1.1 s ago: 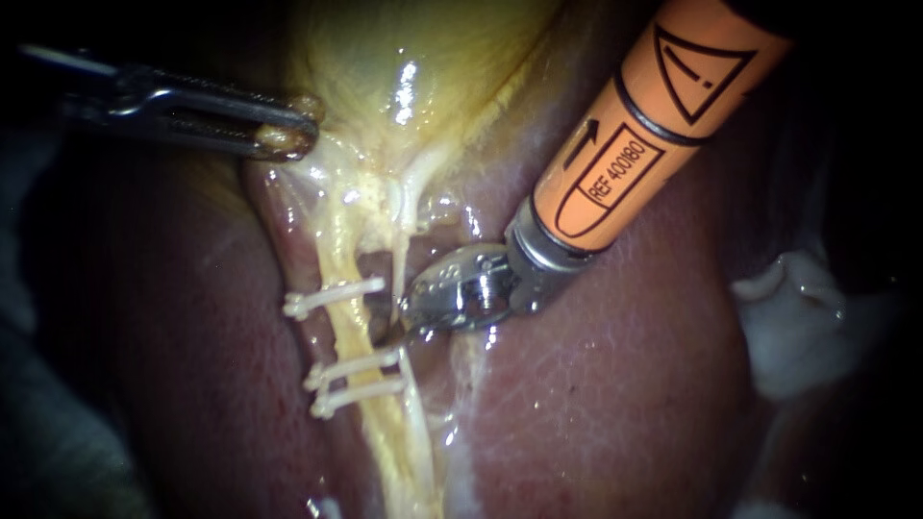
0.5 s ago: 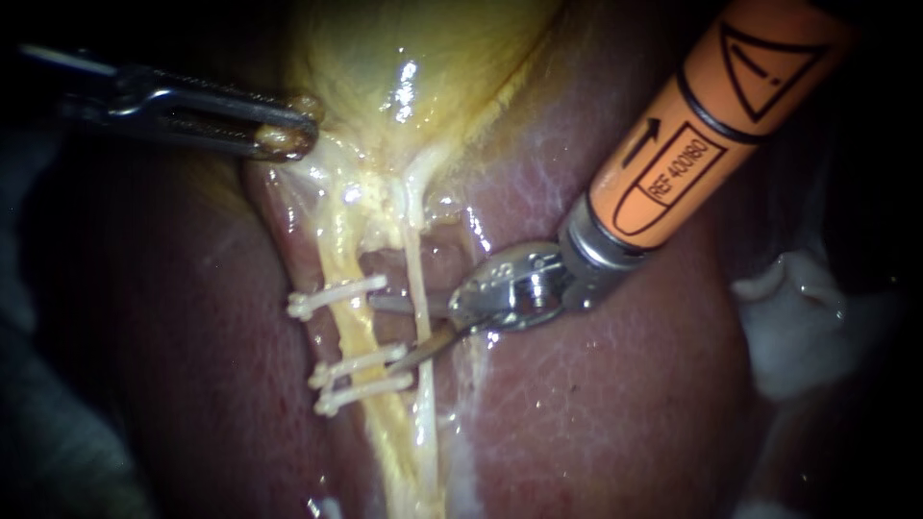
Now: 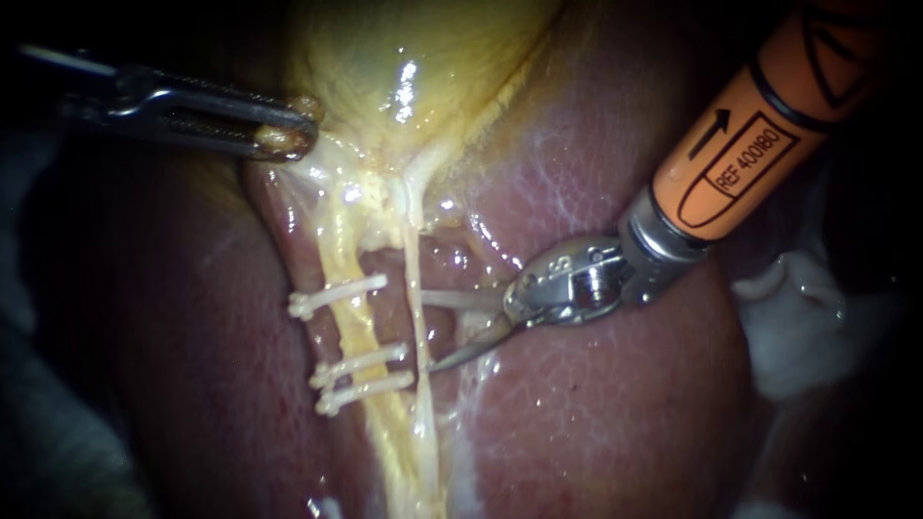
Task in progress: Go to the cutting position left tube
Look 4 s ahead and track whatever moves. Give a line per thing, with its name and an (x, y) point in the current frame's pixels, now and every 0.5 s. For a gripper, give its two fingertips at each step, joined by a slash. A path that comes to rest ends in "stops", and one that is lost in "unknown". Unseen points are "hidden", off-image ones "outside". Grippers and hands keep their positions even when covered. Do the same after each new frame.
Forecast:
right gripper: (418, 296)/(428, 371) (443, 284)/(456, 355) (413, 304)/(424, 368) (383, 318)/(393, 379) (373, 317)/(382, 374) (352, 320)/(348, 381) (316, 321)/(311, 380) (271, 319)/(280, 374) (247, 323)/(263, 378)

